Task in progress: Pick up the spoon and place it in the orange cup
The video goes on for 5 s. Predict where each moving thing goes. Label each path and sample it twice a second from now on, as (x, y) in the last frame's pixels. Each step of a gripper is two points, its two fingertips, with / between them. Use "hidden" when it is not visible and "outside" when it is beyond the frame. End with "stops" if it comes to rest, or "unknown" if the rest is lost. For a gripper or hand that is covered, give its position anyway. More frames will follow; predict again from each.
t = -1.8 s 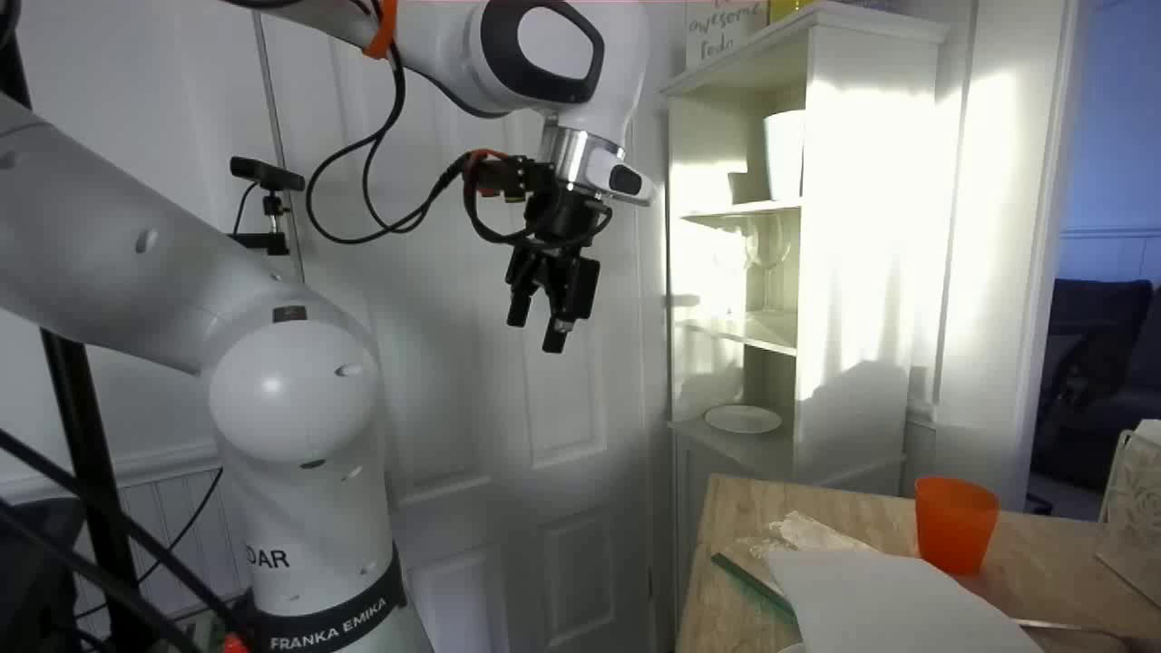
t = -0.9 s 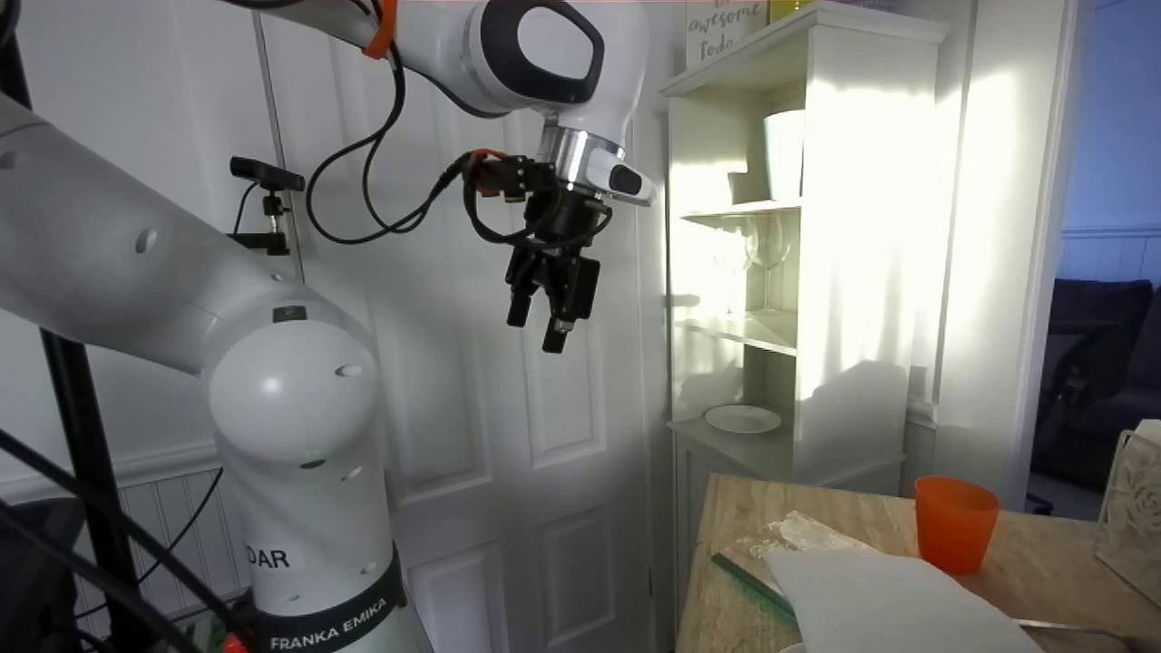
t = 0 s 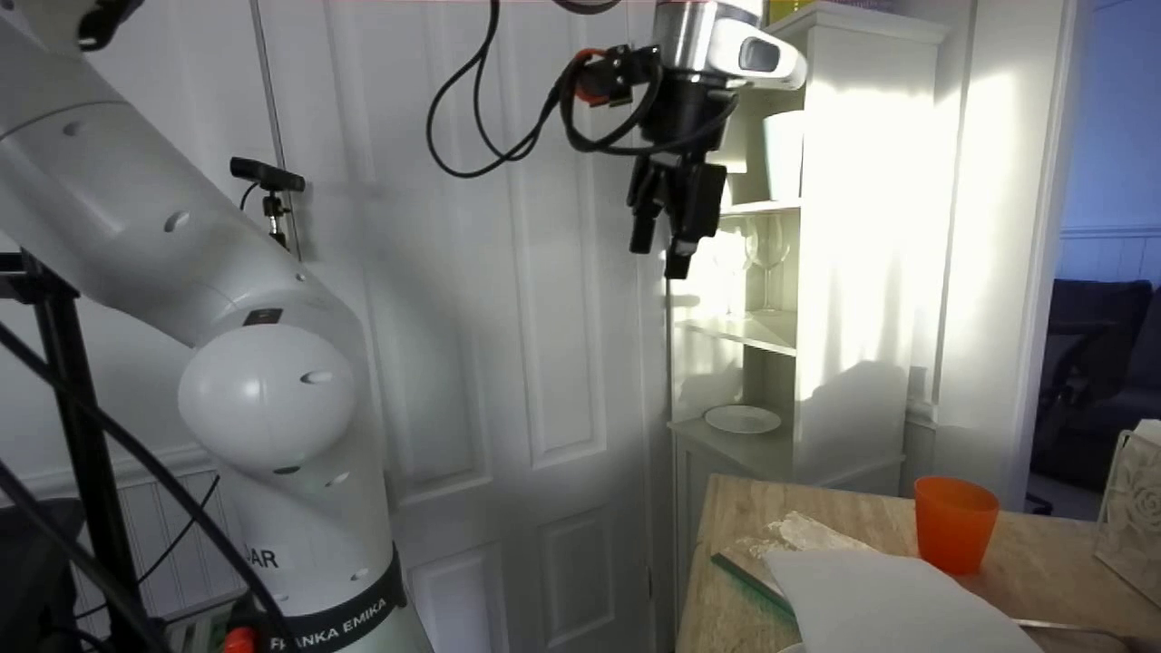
gripper: (674, 280)/(642, 257) (809, 348)/(781, 314) (936, 458)/(905, 411) (1025, 545)/(989, 484) (1032, 550)/(994, 490) (1097, 589)/(1051, 520) (1091, 647)/(1051, 573) (1070, 649)/(1033, 578) (1069, 645)/(1040, 588) (1072, 645)/(1045, 594) (1088, 647)/(1067, 612)

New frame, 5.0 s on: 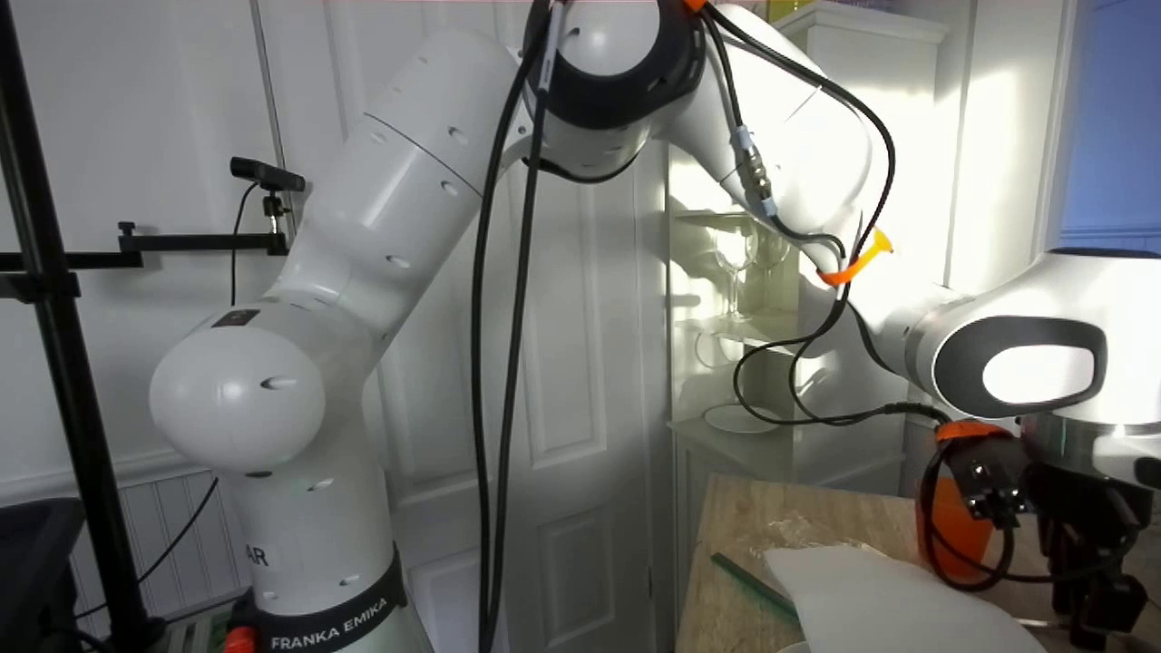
metal spoon: (1067, 629) (1068, 623) (1026, 545) (934, 457) (859, 403) (885, 425) (906, 443) (921, 459) (930, 480) (936, 497) (938, 499)
gripper: (1088, 647)/(1067, 612) (1082, 635)/(1076, 628) (1063, 569)/(1059, 564) (926, 463)/(923, 460) (849, 406)/(848, 403) (878, 432)/(878, 429) (911, 453)/(911, 450) (918, 468)/(918, 465) (928, 489)/(928, 486) (929, 499)/(929, 491) (938, 490)/(938, 483)

